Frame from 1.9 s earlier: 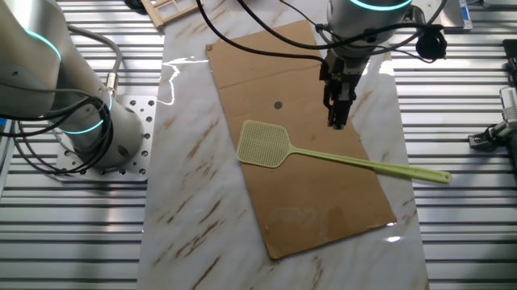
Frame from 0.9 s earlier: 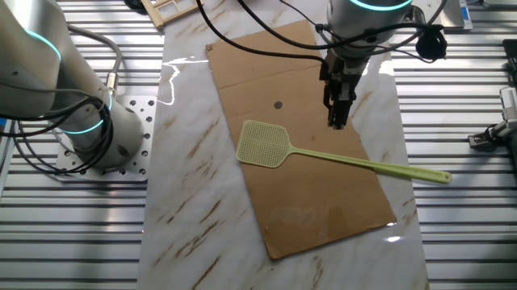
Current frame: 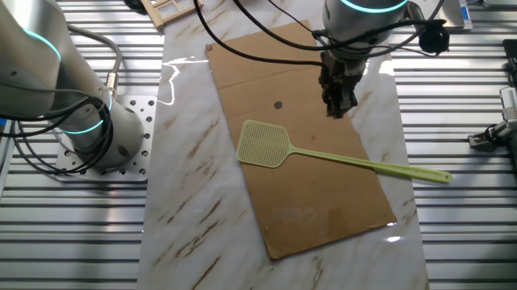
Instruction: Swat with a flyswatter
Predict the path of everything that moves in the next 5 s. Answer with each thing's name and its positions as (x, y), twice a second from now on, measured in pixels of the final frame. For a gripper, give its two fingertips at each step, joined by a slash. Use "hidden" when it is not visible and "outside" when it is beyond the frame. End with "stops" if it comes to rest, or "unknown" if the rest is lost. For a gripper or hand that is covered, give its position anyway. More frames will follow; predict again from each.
gripper: (326, 92)/(332, 116) (329, 103)/(330, 106) stops

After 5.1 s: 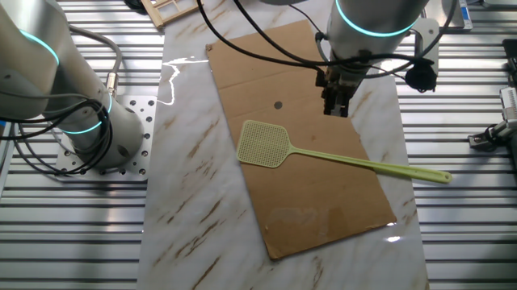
gripper: (329, 104)/(329, 104) (332, 118)/(332, 118) (353, 142)/(353, 142) (371, 154)/(371, 154) (377, 155)/(377, 155) (384, 155)/(384, 155) (384, 155)/(384, 155) (384, 155)/(384, 155) (384, 154)/(384, 157) (388, 150)/(385, 166) (387, 159)/(386, 170)

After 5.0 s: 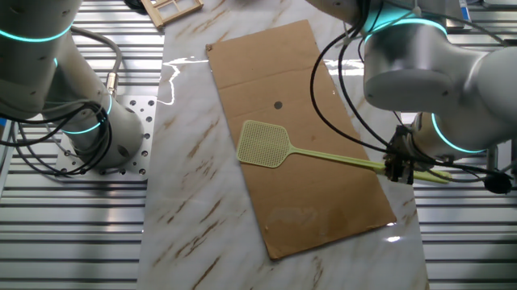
gripper: (387, 159)/(386, 170) (385, 159)/(384, 167) (385, 161)/(385, 169) (385, 163)/(385, 170) (384, 169)/(384, 174) (383, 172)/(383, 177) (385, 171)/(385, 175) (390, 166)/(389, 170) stops

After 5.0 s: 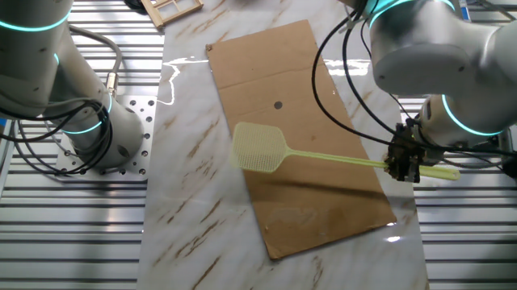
green flyswatter: (343, 159) (343, 143) (343, 128) (345, 124) (352, 123) (359, 131) (361, 134) (363, 130) (368, 126) (372, 122) (371, 123)
gripper: (389, 163)/(389, 168) (390, 147)/(389, 151) (384, 136)/(383, 141) (390, 132)/(390, 136) (395, 132)/(394, 137) (401, 138)/(401, 142) (404, 137)/(404, 141) (407, 130)/(406, 135) (414, 127)/(413, 131) stops

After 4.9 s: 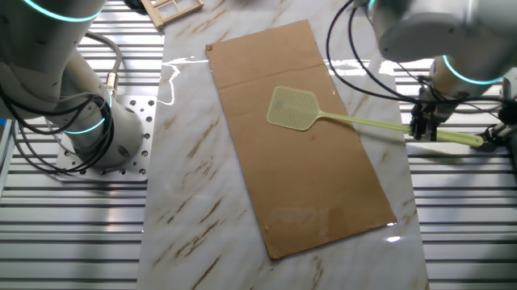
green flyswatter: (372, 122) (371, 125) (361, 133) (340, 140) (331, 144) stops
gripper: (412, 128)/(412, 132) (413, 131)/(413, 135) (404, 138)/(404, 142) (384, 145)/(384, 149) (374, 148)/(373, 153) (374, 146)/(374, 154) (375, 151)/(377, 156) (379, 157)/(379, 157) (379, 157)/(379, 157) (378, 163)/(378, 163) (379, 193)/(379, 193)

